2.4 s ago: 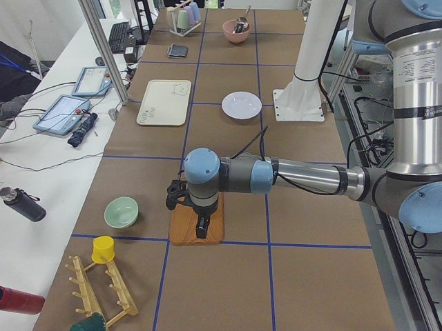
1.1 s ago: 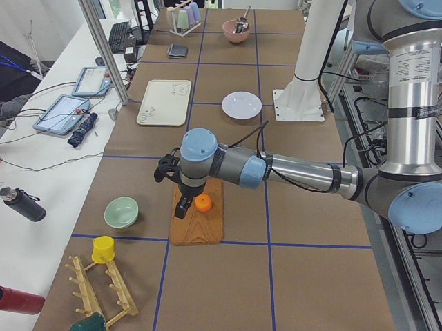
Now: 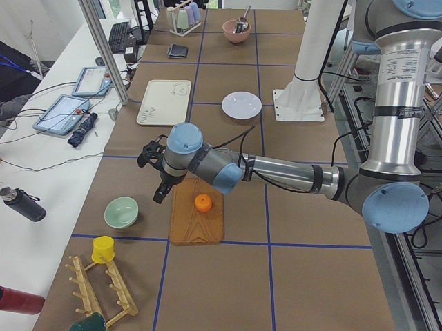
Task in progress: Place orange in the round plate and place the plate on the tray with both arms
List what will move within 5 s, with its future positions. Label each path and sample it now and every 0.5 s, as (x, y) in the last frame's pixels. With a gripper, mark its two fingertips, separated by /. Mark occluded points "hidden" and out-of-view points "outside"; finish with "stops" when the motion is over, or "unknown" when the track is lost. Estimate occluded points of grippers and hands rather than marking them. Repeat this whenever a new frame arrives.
orange: (203, 203) (203, 203) (203, 203) (203, 203) (203, 203) (201, 192) (199, 177) (197, 159) (207, 125) (217, 104) (228, 104)
robot's left gripper: (160, 199)/(173, 180) (185, 199)/(193, 178) (200, 201)/(206, 183) (202, 209)/(207, 191) (200, 209)/(206, 191) (200, 209)/(206, 192) (200, 200)/(205, 185) (196, 168)/(199, 153) (203, 131)/(203, 118) (223, 108)/(221, 98) (241, 106)/(239, 97)
robot's right gripper: (203, 10)/(202, 5) (207, 27)/(207, 22) (211, 33)/(211, 28) (211, 34)/(211, 28) (210, 34)/(211, 28) (210, 34)/(211, 28) (210, 34)/(211, 28) (210, 35)/(211, 30) (209, 40)/(211, 36) (210, 45)/(215, 43) (213, 51)/(218, 49)

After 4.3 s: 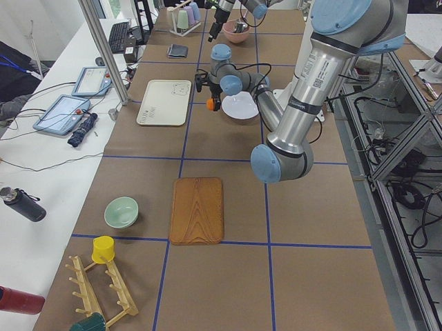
orange: (213, 104) (224, 104) (235, 105) (244, 105) (244, 105) hidden hidden (244, 105) (244, 105) (244, 105) (240, 105)
robot's left gripper: (214, 112)/(213, 101) (236, 105)/(233, 96) (245, 107)/(242, 98) (242, 106)/(240, 94) (223, 105)/(223, 92) (189, 134)/(195, 120) (167, 189)/(179, 171) (163, 252)/(176, 227) (173, 263)/(184, 235) stops
robot's right gripper: (209, 42)/(213, 39) (213, 49)/(217, 48) (215, 52)/(219, 51) (217, 55)/(222, 53) (224, 61)/(228, 61) (237, 72)/(242, 73) (243, 81)/(248, 82) (246, 87)/(250, 88) (247, 92)/(252, 93) (247, 95)/(251, 96) (245, 98)/(249, 99)

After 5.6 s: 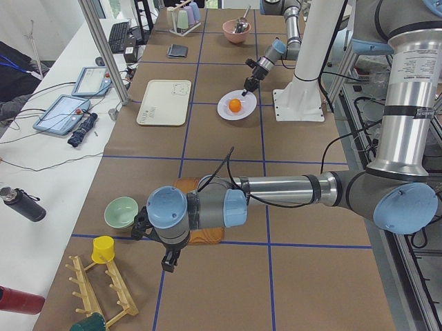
orange: (235, 105) (225, 102) (204, 97) (181, 92) (163, 89) (159, 93) (155, 97) stops
white round plate: (237, 105) (230, 99) (210, 95) (188, 91) (170, 89) (166, 93) (161, 97) stops
robot's left gripper: (174, 263)/(185, 235) (174, 263)/(185, 235) (177, 260)/(186, 232) (187, 251)/(192, 223) (188, 250)/(192, 222) (187, 248)/(192, 220) (185, 247)/(190, 219) (186, 248)/(191, 220) (188, 247)/(189, 219) (187, 243)/(189, 215) (195, 247)/(201, 220)
robot's right gripper: (242, 97)/(243, 97) (236, 91)/(236, 91) (223, 82)/(224, 83) (200, 75)/(200, 75) (176, 81)/(177, 82) (168, 87)/(168, 87) (169, 89)/(171, 90) (175, 84)/(182, 84) (178, 62)/(182, 56) (186, 24)/(185, 18) (201, 6)/outside

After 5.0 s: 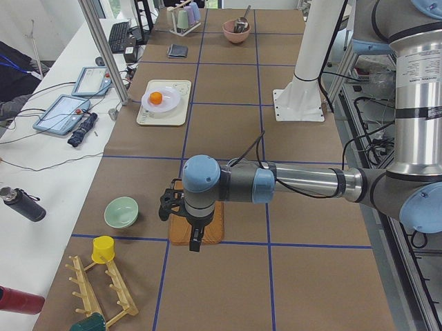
robot's left gripper: (196, 247)/(202, 220) (206, 248)/(210, 222) (205, 252)/(210, 226) (208, 250)/(212, 224) (210, 251)/(215, 224) (212, 253)/(217, 226) stops
robot's right gripper: (202, 5)/outside (221, 5)/outside (224, 6)/(223, 0) (219, 4)/outside (213, 2)/outside (214, 2)/outside (215, 3)/outside stops

